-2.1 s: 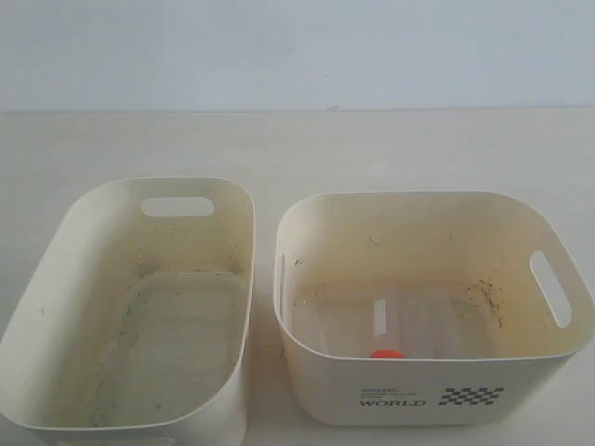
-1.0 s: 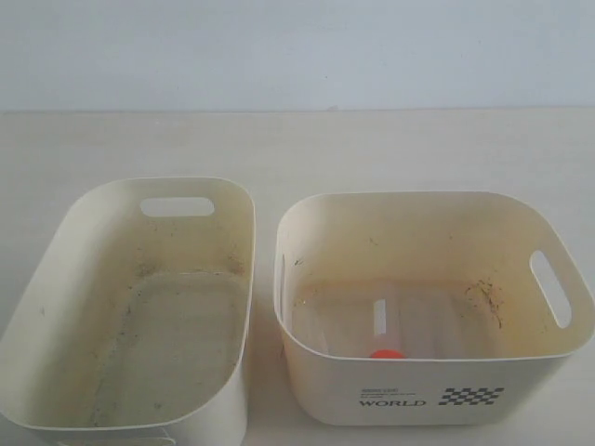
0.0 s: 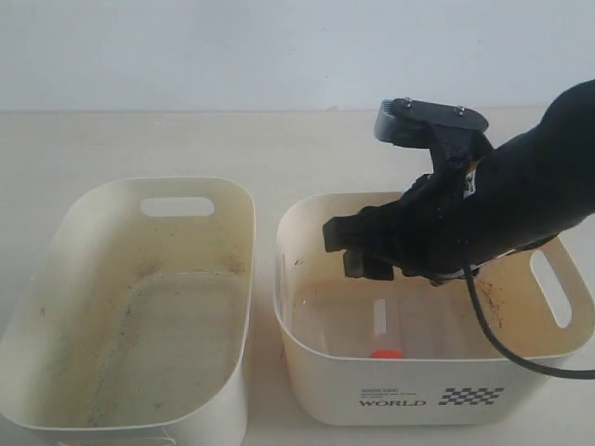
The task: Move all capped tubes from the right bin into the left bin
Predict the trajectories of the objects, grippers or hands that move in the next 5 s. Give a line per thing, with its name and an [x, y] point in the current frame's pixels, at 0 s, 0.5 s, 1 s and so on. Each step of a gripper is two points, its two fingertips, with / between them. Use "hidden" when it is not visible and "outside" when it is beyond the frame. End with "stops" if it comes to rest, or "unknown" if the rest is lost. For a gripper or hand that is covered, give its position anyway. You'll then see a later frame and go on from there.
clear tube with orange cap: [386, 327] [376, 327] [366, 327] [377, 328] [371, 327] [365, 327] [359, 326] [392, 326] [393, 327] [394, 319] [390, 259]
robot's right gripper: [348, 264]/[398, 263] [336, 308]/[414, 311] [348, 329]/[404, 331] [357, 328]/[396, 328] [368, 314]/[370, 314] [369, 252]/[370, 252] [347, 305]/[410, 305] [345, 334]/[411, 333] [361, 331]/[390, 330] [361, 315]/[392, 314] [363, 256]/[396, 257]

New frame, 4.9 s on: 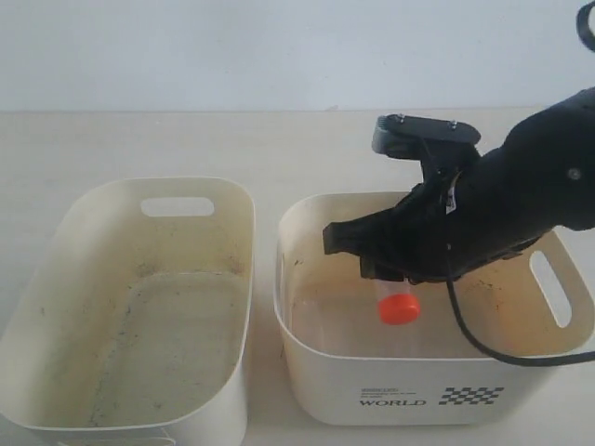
clear tube with orange cap: [394, 282] [374, 171] [204, 164] [173, 246] [148, 323] [135, 329] [122, 334] [117, 336] stops
robot's right gripper: [362, 266]/[393, 267] [340, 143]/[374, 154] [149, 157]/[194, 164] [111, 213]/[198, 216] [132, 219]/[229, 200] [349, 215]/[432, 183] [373, 251]/[455, 227] [364, 285]/[442, 271] [366, 314]/[442, 304] [369, 366]/[445, 359] [366, 386]/[439, 378]

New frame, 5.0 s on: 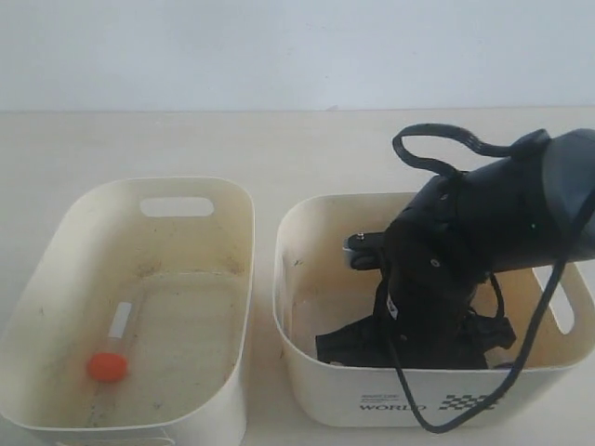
clear tube with blue cap: hidden hidden hidden hidden [113, 138] [139, 325] [210, 331] [238, 333] stops
robot's right gripper: [366, 386]/[439, 378] [377, 383]/[411, 379] [377, 351]/[411, 346] [385, 270]/[422, 267] [112, 26]/[170, 49] [61, 232]/[152, 228] [323, 215]/[402, 198] [388, 277]/[463, 248] [396, 288]/[468, 265] [416, 344]/[487, 323] [413, 323]/[483, 313]

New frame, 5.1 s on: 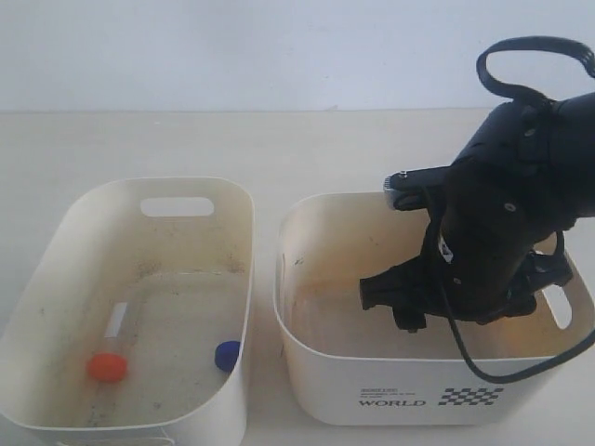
robot's right gripper: [410, 321]/[480, 312] [408, 327]/[477, 318] [403, 334]/[470, 328] [399, 359]/[463, 351] [417, 345]/[417, 345] [418, 250]/[418, 250] [385, 236]/[406, 238] [318, 322]/[404, 324] [309, 332]/[392, 335] [342, 331]/[365, 331] [351, 324]/[352, 324]

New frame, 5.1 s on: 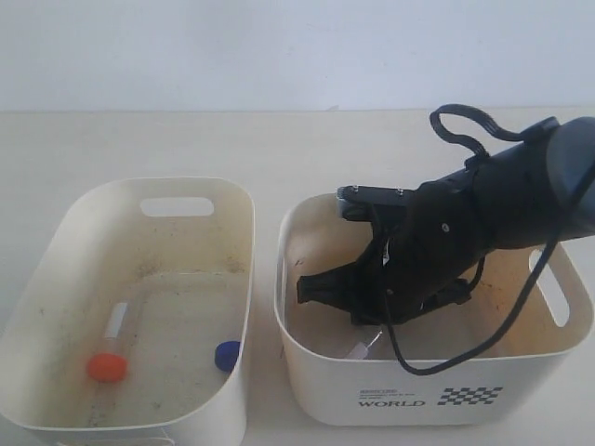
clear tube with orange cap: [355, 359] [354, 363] [359, 362] [359, 362] [361, 363] [374, 362] [380, 334] [374, 283] [278, 275] [175, 269] [182, 355]
robot's right gripper: [352, 324]/[353, 324] [346, 295]/[346, 295] [348, 308]/[364, 308] [329, 324]/[401, 325] [330, 359]/[413, 364] [341, 351]/[382, 354] [342, 313]/[373, 314] [338, 234]/[372, 238] [266, 108]/[303, 129] [147, 210]/[189, 219] [123, 225]/[210, 236]

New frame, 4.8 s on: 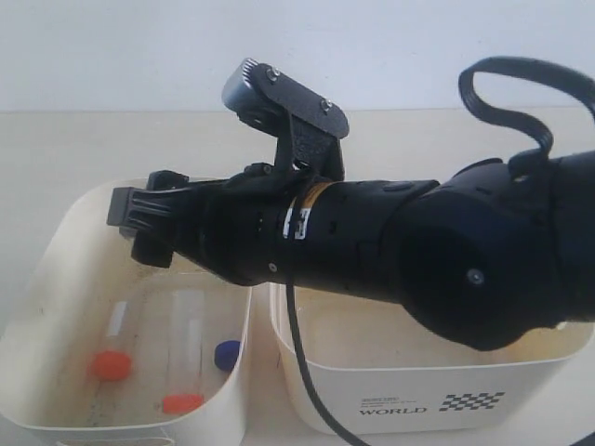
clear tube with orange cap: [185, 351] [176, 364] [167, 371] [168, 371] [178, 371] [174, 371] stops
robot's right gripper: [120, 223]/[213, 240] [197, 196]/[266, 191] [370, 252]/[428, 235] [352, 306]/[435, 284] [363, 343]/[445, 313] [375, 349]/[423, 333] [399, 340]/[400, 340] [405, 285]/[405, 285] [385, 276]/[430, 260] [387, 280]/[446, 256] [392, 276]/[453, 256]

